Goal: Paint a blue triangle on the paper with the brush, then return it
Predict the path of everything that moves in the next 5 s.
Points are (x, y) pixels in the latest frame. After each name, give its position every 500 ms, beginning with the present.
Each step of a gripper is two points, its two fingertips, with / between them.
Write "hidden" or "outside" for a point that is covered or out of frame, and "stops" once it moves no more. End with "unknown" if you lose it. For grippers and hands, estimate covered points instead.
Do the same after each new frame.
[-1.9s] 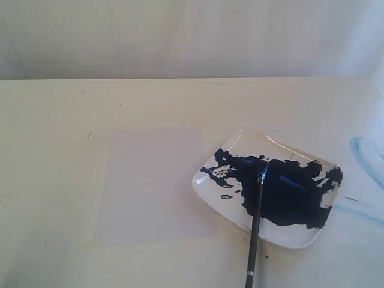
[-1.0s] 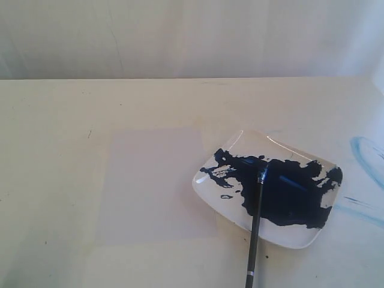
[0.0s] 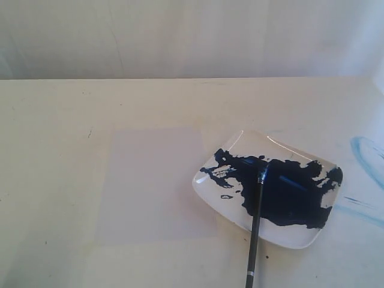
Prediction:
robot's right gripper: outside (338, 202)/(338, 202) (306, 211)/(306, 211) (272, 233)/(256, 216) (280, 253)/(251, 234) (266, 257)/(235, 241) (267, 267)/(236, 251) (265, 267)/(235, 251) (264, 271)/(234, 256) (259, 269)/(239, 258) (257, 268)/(241, 259)

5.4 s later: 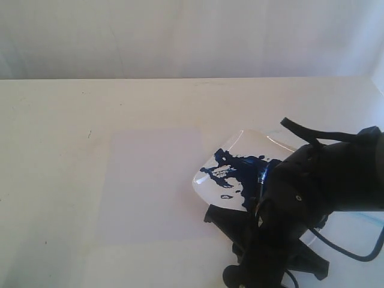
black paintbrush: (256, 226) (256, 226) (256, 226) hidden (240, 223) (229, 180) (243, 122) (281, 73) (316, 72) (299, 72) (292, 78)
robot's right gripper: (256, 267)/(241, 260) (254, 266)/(240, 259) (253, 266)/(242, 260) (251, 265)/(244, 261) (245, 267)/(238, 263) (194, 204)/(191, 196) (213, 115)/(216, 107) (262, 48)/(269, 43) (310, 27)/(318, 25) (306, 21)/(314, 20) (278, 43)/(285, 42)

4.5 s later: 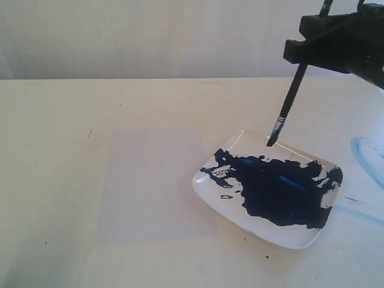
black paintbrush: (299, 72) (292, 78) (286, 85) (289, 95) (288, 96) (287, 97) (289, 96) (288, 87) (287, 78) (263, 80) (220, 76)
robot's left gripper: outside outside outside outside outside outside outside outside outside (80, 104)/(81, 104) (107, 111)/(109, 111)
robot's right gripper: (306, 21)/(314, 20) (278, 43)/(285, 42) (278, 61)/(283, 59) (282, 68)/(286, 66) (280, 71)/(285, 68) (279, 70)/(283, 68) (283, 74)/(287, 72) (282, 73)/(286, 71) (281, 52)/(285, 50) (260, 42)/(264, 39) (216, 14)/(222, 11)

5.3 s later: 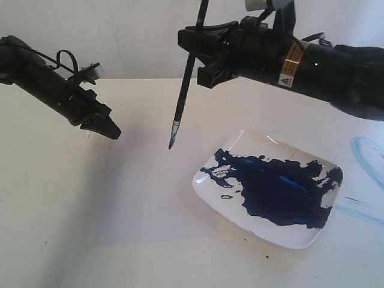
black paintbrush: (188, 72) (166, 77) (152, 82) (152, 85) (149, 87) (145, 88) (143, 91) (139, 93) (135, 96) (132, 101) (126, 105)
robot's left gripper: (126, 110)/(128, 110) (129, 113)/(130, 113) (130, 117)/(131, 117) stops
robot's right gripper: (180, 35)/(184, 33) (147, 55)/(151, 52) (138, 60)/(142, 56) (137, 66)/(141, 61) (137, 63)/(140, 59) (132, 70)/(135, 66) (127, 74)/(130, 70) (125, 76)/(129, 72) (121, 78)/(125, 74) (117, 83)/(121, 79) (112, 85)/(116, 81)

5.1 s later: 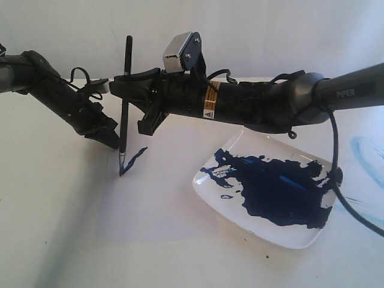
black paintbrush: (125, 106) (139, 86) (153, 73) (165, 71) (162, 75) (162, 78) (163, 79) (164, 78) (164, 78) (165, 81) (166, 82)
robot's right gripper: (111, 85)/(114, 81) (106, 81)/(109, 77) (150, 48)/(154, 45) (157, 47)/(162, 46) (156, 46)/(160, 46) (156, 53)/(161, 52) (157, 54)/(162, 53) (160, 52)/(164, 51) (159, 56)/(163, 55) stops

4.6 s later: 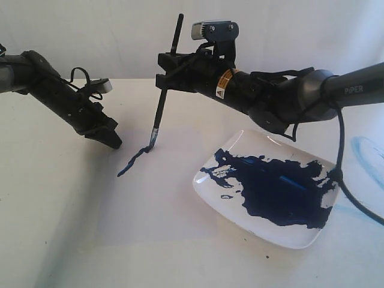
robot's right gripper: (160, 59)/(164, 58) (160, 58)/(165, 57) (158, 58)/(163, 57) (157, 59)/(162, 58) (158, 59)/(163, 58) (154, 59)/(159, 58) (154, 60)/(159, 58) (155, 61)/(159, 60) (153, 63)/(157, 61) (154, 64)/(159, 62) (152, 70)/(157, 68)

